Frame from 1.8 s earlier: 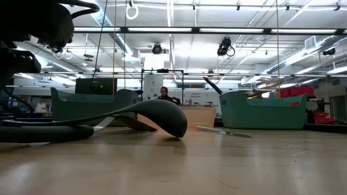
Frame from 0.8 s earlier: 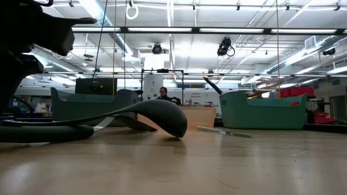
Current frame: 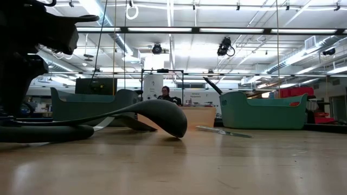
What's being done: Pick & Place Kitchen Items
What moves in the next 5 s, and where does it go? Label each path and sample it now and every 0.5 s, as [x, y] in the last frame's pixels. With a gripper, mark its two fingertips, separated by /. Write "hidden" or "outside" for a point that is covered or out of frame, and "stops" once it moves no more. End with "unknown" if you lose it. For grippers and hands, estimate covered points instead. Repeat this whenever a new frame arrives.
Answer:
black serving spoon: [98, 117] [98, 117] [98, 117] [98, 117] [98, 116] [98, 115] [97, 97] [94, 67] [91, 43] [89, 42] [88, 40]
robot's left gripper: [15, 111]/outside [17, 111]/outside [3, 135]/outside outside outside outside outside outside [29, 61]/[20, 53] [42, 57]/[37, 52] [66, 53]/[64, 48]

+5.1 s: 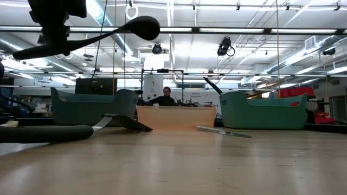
black serving spoon: [88, 40] [94, 45] [96, 40] [94, 40] [88, 50] [83, 58] [77, 64] [74, 72] [76, 74] [78, 75] [74, 82]
robot's left gripper: [67, 54]/[67, 49] [74, 58]/[73, 54] [77, 54]/[77, 51] [73, 46]/[73, 44] [65, 54]/[64, 54] [61, 57]/[59, 58] [58, 59]/[56, 61] [52, 69]/[49, 71] [55, 70]/[52, 72] [57, 71]/[55, 73] [48, 81]/[45, 83]

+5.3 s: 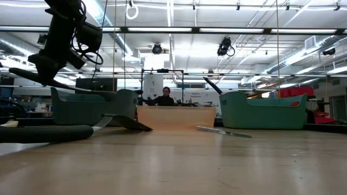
black serving spoon: [69, 88] [74, 87] [77, 92] [80, 94] [84, 97] stops
robot's left gripper: [48, 82]/[44, 84] [51, 79]/[47, 81] [54, 78]/[49, 81] [56, 76]/[48, 81] [70, 63]/[67, 68] [87, 53]/[88, 54] [102, 45]/[104, 43] [109, 30]/[110, 24] [109, 27]/[108, 20] [114, 22]/[113, 13] [115, 14]/[113, 4]

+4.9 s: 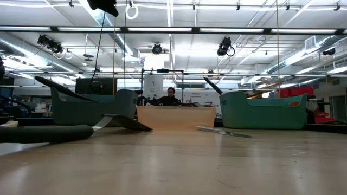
robot's left gripper: [116, 15]/[114, 5] [112, 8]/[110, 2] [112, 6]/[111, 3] [111, 4]/[111, 4] outside outside outside [113, 0]/outside [119, 6]/outside [115, 12]/outside [111, 32]/[91, 21]
robot's right gripper: outside [214, 7]/[214, 7] [216, 13]/[216, 14] [214, 11]/[214, 12] stops

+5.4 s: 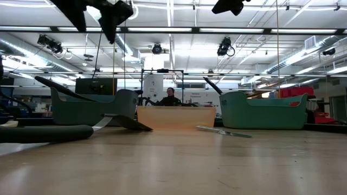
robot's left gripper: [110, 43]/[82, 33] [108, 44]/[73, 35] [111, 50]/[73, 41] [113, 49]/[75, 42] [116, 44]/[89, 33] [131, 8]/outside [122, 8]/[118, 4] [118, 3]/[118, 3] outside outside outside
robot's right gripper: [214, 12]/[214, 12] [214, 11]/[214, 12] [214, 11]/[214, 12] [214, 11]/[213, 12] [214, 12]/[214, 12] [213, 13]/[213, 13] [213, 14]/[213, 14] [206, 28]/[206, 28] [199, 49]/[199, 49] [201, 53]/[202, 55] [208, 68]/[214, 74]

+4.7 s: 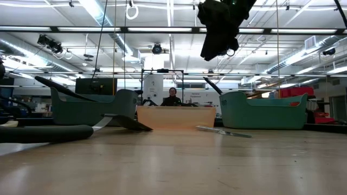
robot's right gripper: [202, 56]/[206, 60] [207, 76]/[215, 84] [204, 103]/[213, 108] [204, 121]/[214, 122] [205, 122]/[214, 121] [205, 122]/[213, 121] [208, 132]/[216, 129] [209, 132]/[214, 130] [210, 132]/[213, 131] stops

